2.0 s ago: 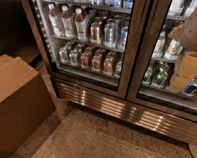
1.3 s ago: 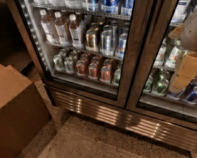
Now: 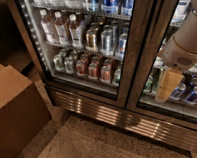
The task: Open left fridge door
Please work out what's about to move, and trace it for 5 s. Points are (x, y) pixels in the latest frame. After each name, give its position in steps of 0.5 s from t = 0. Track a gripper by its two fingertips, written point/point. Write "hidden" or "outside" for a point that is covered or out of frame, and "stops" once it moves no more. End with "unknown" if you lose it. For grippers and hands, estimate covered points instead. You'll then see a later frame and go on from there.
robot gripper with yellow fingers: (157, 55)/(159, 101) (157, 56)/(159, 103) (156, 60)/(159, 109) (155, 60)/(163, 108) (155, 61)/(172, 107) (154, 62)/(171, 109) (152, 65)/(169, 113) (148, 68)/(166, 119) (137, 71)/(156, 124) (136, 71)/(157, 124) (135, 72)/(161, 125)

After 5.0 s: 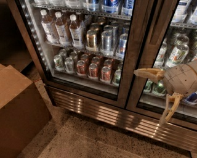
robot gripper with yellow fingers: (135, 72)/(161, 125) (135, 74)/(161, 128) (136, 81)/(162, 139) (138, 79)/(161, 138) (145, 75)/(158, 135) (148, 74)/(156, 134) (150, 69)/(158, 133) (155, 62)/(162, 132) (163, 54)/(171, 135) (166, 50)/(175, 137) (159, 59)/(175, 133)

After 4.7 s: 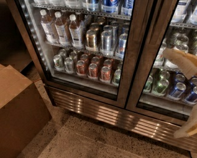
steel-framed glass fridge door: (84, 46) (84, 46) (84, 46) (84, 46) (84, 46) (84, 46) (84, 46) (84, 46) (84, 46) (84, 48) (83, 53)
robot gripper with yellow fingers: (164, 52)/(175, 136) (157, 62)/(175, 131) (154, 62)/(174, 126) (156, 57)/(175, 123) (159, 50)/(179, 121) (145, 49)/(165, 121) (128, 49)/(148, 125) (121, 49)/(138, 127) (126, 47)/(137, 127) (130, 46)/(137, 127) (129, 46)/(136, 127)

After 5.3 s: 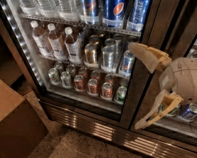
steel-framed glass fridge door: (83, 57) (61, 59) (61, 59) (70, 58) (79, 58) (79, 58) (79, 58) (79, 58) (76, 59) (70, 58) (58, 58)
robot gripper with yellow fingers: (129, 46)/(136, 127) (129, 44)/(135, 123) (127, 37)/(132, 111) (131, 26)/(130, 89) (136, 26)/(127, 83) (136, 26)/(123, 72) (136, 26)/(119, 54) (136, 26)/(121, 49) (116, 38)/(116, 50) (118, 40)/(118, 49) (117, 46)/(117, 50)

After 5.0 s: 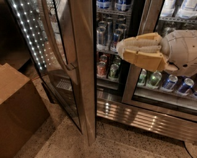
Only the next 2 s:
steel-framed glass fridge door: (58, 58) (27, 64) (15, 59) (14, 53) (13, 51)
robot gripper with yellow fingers: (117, 46)/(117, 50) (117, 46)/(116, 49) (116, 46)/(116, 49) (116, 46)/(116, 51) (115, 46)/(115, 54)

